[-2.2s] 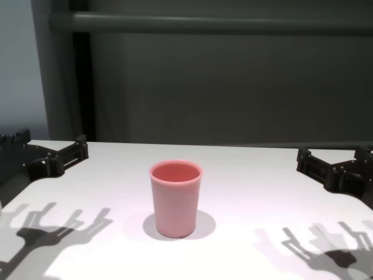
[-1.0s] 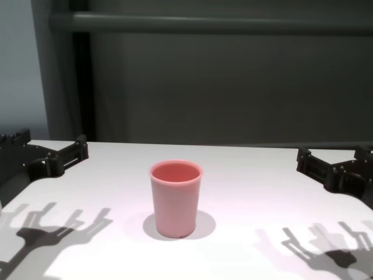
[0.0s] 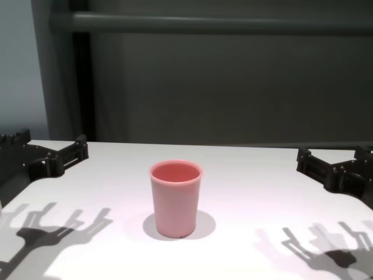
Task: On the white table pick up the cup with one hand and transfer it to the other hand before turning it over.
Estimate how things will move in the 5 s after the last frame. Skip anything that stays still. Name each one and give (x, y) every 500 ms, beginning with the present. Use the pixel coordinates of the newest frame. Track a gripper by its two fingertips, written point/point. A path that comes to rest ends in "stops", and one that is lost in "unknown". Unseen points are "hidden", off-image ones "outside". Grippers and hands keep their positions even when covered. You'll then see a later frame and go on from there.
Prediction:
robot's left gripper: (31, 135)/(82, 140) (31, 135)/(82, 140) (31, 135)/(82, 140) (31, 135)/(82, 140) (31, 130)/(82, 137) (28, 100)/(77, 119) (38, 64)/(80, 100) (85, 49)/(109, 101) (132, 75)/(134, 136) (156, 112)/(140, 172) (169, 142)/(141, 197)

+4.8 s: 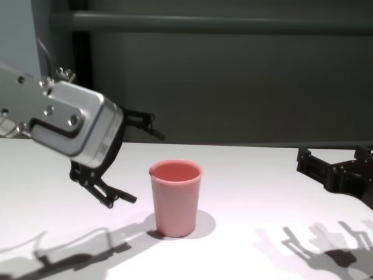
pink plastic cup: (176, 198) (176, 198) (176, 198) (176, 198) (176, 198) (179, 198) (187, 187) (191, 134) (196, 81) (196, 34) (215, 18)
robot's left gripper: (164, 132)/(140, 189) (178, 151)/(147, 203) (189, 158)/(155, 208) (188, 167)/(153, 214) (186, 178)/(157, 219) (185, 191)/(167, 217) (188, 197)/(182, 207) (196, 178)/(195, 182) (204, 105)/(204, 109) (204, 39)/(206, 42) (225, 23)/(227, 25)

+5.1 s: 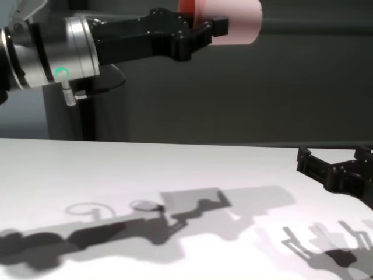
pink plastic cup: (220, 16) (254, 15) (255, 16) (256, 18) stops
robot's left gripper: (231, 22)/(233, 23) (258, 20)/(260, 21) (267, 22)/(269, 23) stops
robot's right gripper: (305, 149)/(359, 148) (305, 149)/(359, 148) (305, 149)/(359, 148) (300, 145)/(354, 143) (294, 121)/(347, 119) (307, 82)/(357, 91) (336, 35)/(367, 69) (352, 11)/(362, 60) (342, 3)/(344, 54) outside/(331, 44) outside/(319, 39)

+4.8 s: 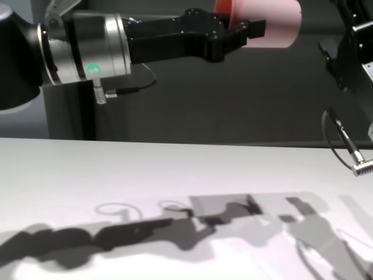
robot's right gripper: outside/(324, 40) outside/(311, 41) outside/(299, 43) outside/(290, 43) outside/(279, 44) outside/(269, 42) outside/(268, 42) outside/(268, 38) stops

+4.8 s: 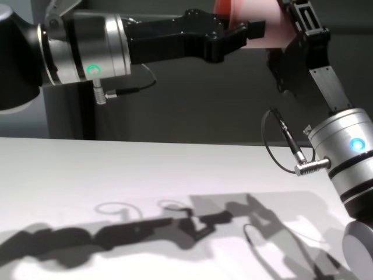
pink plastic cup: (257, 20) (256, 21) (256, 22) (255, 22) (254, 23) (254, 23) (254, 23) (254, 23) (254, 23) (254, 23) (228, 27)
robot's left gripper: (265, 22)/(268, 24) (264, 20)/(273, 27) (245, 25)/(263, 39) (200, 37)/(226, 56) (134, 53)/(169, 69) (67, 64)/(111, 72) (47, 84)/(95, 88) (63, 97)/(111, 101) (73, 104)/(121, 108) (75, 108)/(123, 112) (75, 107)/(122, 111)
robot's right gripper: outside/(268, 36) outside/(268, 37) outside/(268, 36) outside/(268, 36) outside/(268, 36) outside/(268, 36) outside/(268, 36) outside/(268, 36) outside/(268, 36) outside/(265, 37) outside/(246, 34)

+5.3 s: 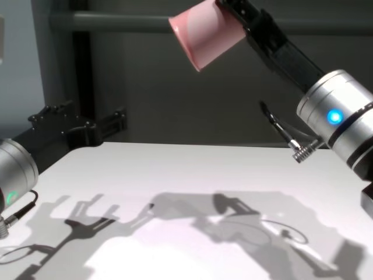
pink plastic cup: (209, 30) (217, 75) (219, 119) (213, 144) (203, 163) (196, 175) (194, 182) (197, 185) stops
robot's right gripper: (223, 2)/(240, 30) (209, 39)/(239, 51) (205, 95)/(238, 93) (196, 126)/(229, 119) (186, 144)/(218, 136) (178, 156)/(210, 147) (176, 162)/(210, 153) (174, 153)/(215, 145) (192, 118)/(235, 112) (244, 106)/(291, 100) (288, 109)/(339, 103)

